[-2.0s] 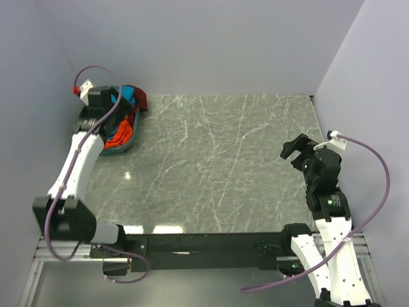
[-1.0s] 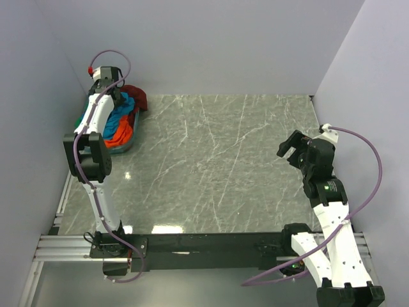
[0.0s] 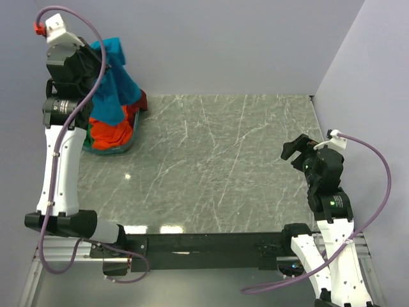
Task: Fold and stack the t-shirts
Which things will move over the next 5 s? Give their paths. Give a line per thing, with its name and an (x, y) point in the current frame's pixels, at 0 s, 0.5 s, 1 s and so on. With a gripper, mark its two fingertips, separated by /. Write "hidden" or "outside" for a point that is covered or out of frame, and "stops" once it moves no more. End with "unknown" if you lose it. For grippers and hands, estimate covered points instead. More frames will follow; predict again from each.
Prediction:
teal t-shirt: (111, 84) (198, 103) (206, 159) (206, 159) (206, 159) (204, 159) (203, 159) (202, 156) (195, 122) (202, 154) (215, 161)
robot's left gripper: (99, 53)/(99, 53) (180, 74)/(181, 74) (175, 136)/(196, 132) (157, 153)/(175, 145) (173, 155)/(180, 152) (178, 148)/(178, 148) (175, 147)/(175, 147) (168, 128)/(168, 128) (130, 99)/(130, 99) (126, 95)/(126, 95) (158, 138)/(175, 129)
robot's right gripper: (284, 143)/(304, 152) (289, 143)/(309, 153) (278, 146)/(298, 153) (236, 162)/(256, 163) (229, 175)/(248, 175) (224, 181)/(242, 178) (224, 177)/(226, 177) (240, 151)/(240, 151) (284, 128)/(284, 128) (310, 129)/(310, 129) (270, 152)/(289, 157)

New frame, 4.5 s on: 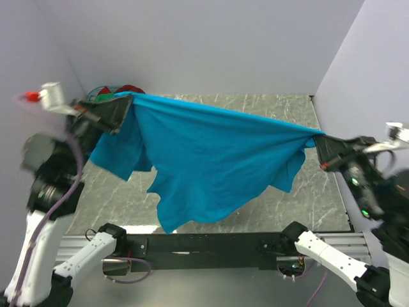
teal t-shirt: (202, 155) (215, 161) (215, 161) (215, 161) (215, 161) (216, 160) (218, 158) stops
robot's left gripper: (130, 93)/(130, 93) (157, 139)/(174, 129) (136, 156)/(154, 142) (127, 174)/(143, 158) (126, 173)/(141, 155) (127, 173)/(142, 156) (137, 175)/(151, 160) (144, 179)/(156, 166) (144, 170)/(152, 160) (148, 159)/(153, 153) (152, 156)/(152, 156)
robot's right gripper: (309, 129)/(309, 129) (269, 152)/(289, 157) (223, 162)/(241, 158) (170, 197)/(185, 186) (175, 204)/(186, 196) (184, 199)/(184, 199) (217, 182)/(217, 182) (240, 191)/(240, 191) stops

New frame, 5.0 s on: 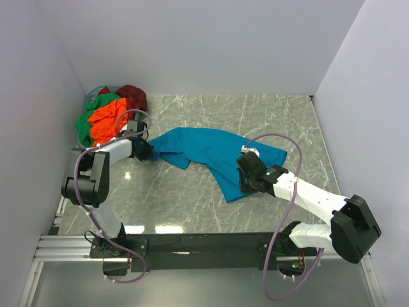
teal t-shirt: (220, 156) (218, 150) (219, 141) (233, 123) (221, 162) (216, 168) (219, 157) (220, 155) (218, 158) (217, 161) (217, 162)
robot's left gripper: (152, 156)/(152, 156) (151, 138)/(151, 138) (136, 97)/(136, 97) (82, 65)/(82, 65) (80, 67)/(80, 67) (162, 101)/(162, 101) (172, 107)/(172, 107) (168, 113)/(168, 113) (157, 107)/(157, 107) (153, 113)/(154, 112) (151, 115)/(164, 102)
robot's right gripper: (243, 189)/(243, 189) (253, 157)/(253, 157) (291, 120)/(291, 120) (380, 100)/(380, 100) (359, 107)/(359, 107) (286, 90)/(286, 90) (264, 99)/(264, 99) (265, 115)/(265, 115) (266, 127)/(266, 127) (262, 143)/(263, 142) (250, 151)/(269, 146)

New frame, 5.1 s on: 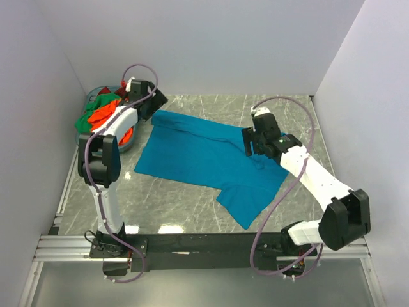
teal t-shirt: (217, 162) (217, 162) (218, 165) (223, 169) stops
robot's left gripper: (153, 113)/(166, 100) (163, 123)/(176, 111) (162, 145)/(175, 133) (158, 159)/(173, 146) (142, 146)/(151, 137) (142, 143)/(148, 136) (146, 139)/(147, 139) (148, 141)/(148, 141) (147, 139)/(147, 139) (147, 136)/(147, 136) (148, 134)/(148, 134)
robot's right gripper: (250, 149)/(269, 144) (250, 150)/(268, 154) (256, 171)/(272, 178) (268, 164)/(283, 173) (263, 155)/(277, 162) (260, 152)/(273, 157) (262, 154)/(275, 158) (262, 155)/(275, 158) (260, 155)/(272, 156) (262, 161)/(272, 162) (270, 155)/(270, 155)

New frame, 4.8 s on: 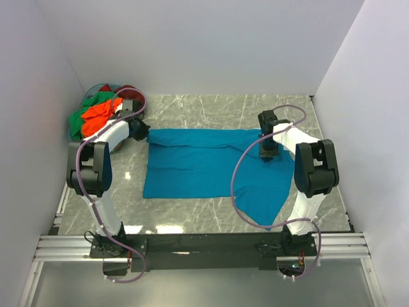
robot's left gripper: (148, 135)/(148, 135) (149, 135)/(149, 135) (148, 137)/(148, 137) (141, 154)/(155, 140) (156, 144)/(170, 131) (155, 149)/(170, 136) (154, 149)/(168, 136) (152, 150)/(166, 138) (146, 155)/(161, 142) (136, 188)/(151, 172) (136, 203)/(144, 192)
robot's right gripper: (267, 161)/(267, 161) (277, 146)/(277, 146) (280, 150)/(280, 150) (267, 163)/(284, 165) (250, 144)/(265, 146) (243, 150)/(257, 152) (239, 157)/(251, 158) (232, 168)/(244, 168) (234, 162)/(250, 161) (251, 171)/(271, 174) (252, 172)/(272, 177)

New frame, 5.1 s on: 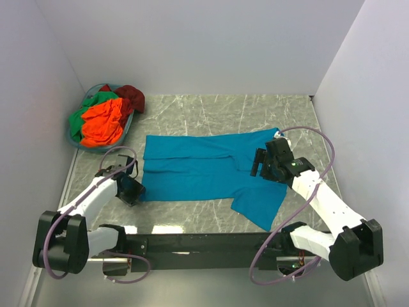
teal t-shirt: (220, 173) (220, 173) (219, 172) (218, 171) (218, 171) (218, 171) (214, 167) (214, 161) (213, 157) stops
robot's left gripper: (138, 202)/(144, 195) (142, 196)/(142, 196) (136, 193)/(136, 193) (133, 192)/(133, 192) (134, 188)/(134, 188) (138, 187)/(138, 187) (140, 175)/(140, 175) (142, 164)/(142, 164) (139, 152)/(139, 152) (141, 154)/(141, 154) (136, 160)/(145, 148)
robot's right gripper: (253, 172)/(272, 177) (253, 174)/(272, 178) (251, 186)/(270, 188) (241, 222)/(258, 220) (246, 226)/(260, 226) (255, 222)/(255, 222) (258, 191)/(258, 191) (264, 166)/(264, 166) (266, 154)/(266, 154) (263, 145)/(263, 145) (251, 133)/(259, 131)

